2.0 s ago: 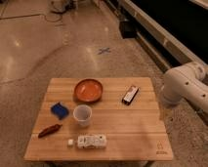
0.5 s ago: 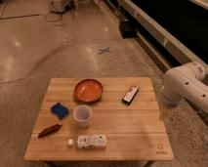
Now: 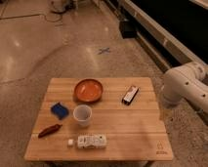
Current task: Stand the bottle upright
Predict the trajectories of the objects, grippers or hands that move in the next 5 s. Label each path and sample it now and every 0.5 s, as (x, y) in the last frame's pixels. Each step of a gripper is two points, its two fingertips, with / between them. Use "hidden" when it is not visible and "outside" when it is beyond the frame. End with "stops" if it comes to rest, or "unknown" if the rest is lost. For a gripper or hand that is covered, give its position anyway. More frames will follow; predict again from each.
clear plastic bottle with white label: (89, 142) (89, 142) (89, 142) (89, 142) (89, 142) (88, 142) (87, 143) (86, 143) (86, 144) (86, 145) (87, 143)
robot's right gripper: (159, 118)/(154, 99) (160, 119)/(154, 99) (146, 130)/(138, 111) (127, 141)/(118, 123) (110, 146)/(103, 128) (101, 147)/(95, 129) (97, 152)/(90, 134) (91, 152)/(85, 133) (89, 153)/(84, 134) (86, 151)/(83, 140) (86, 141)/(86, 140)

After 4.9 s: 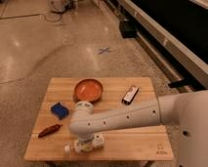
clear plastic bottle with white label: (86, 145) (91, 134) (100, 121) (108, 115) (113, 110) (118, 107) (124, 106) (127, 105) (129, 103) (130, 101) (130, 101)
robot's right gripper: (85, 143)/(85, 141) (90, 132)/(89, 131) (99, 119)/(98, 118) (107, 113)/(106, 112) (111, 108)/(111, 107) (117, 105)/(117, 104) (123, 105)/(123, 103) (127, 104)/(127, 103) (128, 101)/(128, 100) (130, 99)/(130, 98) (129, 99)/(129, 98)

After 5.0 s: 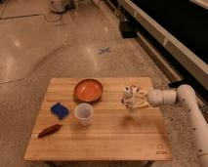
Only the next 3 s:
clear plastic bottle with white label: (130, 101) (131, 99) (130, 104) (128, 109) (128, 111) (130, 113) (131, 114)
robot's right gripper: (129, 99)/(129, 98) (131, 98)/(131, 97) (130, 104)/(131, 102) (128, 110)/(130, 102) (127, 118)/(131, 100) (128, 119)/(132, 100) (129, 118)/(133, 99)

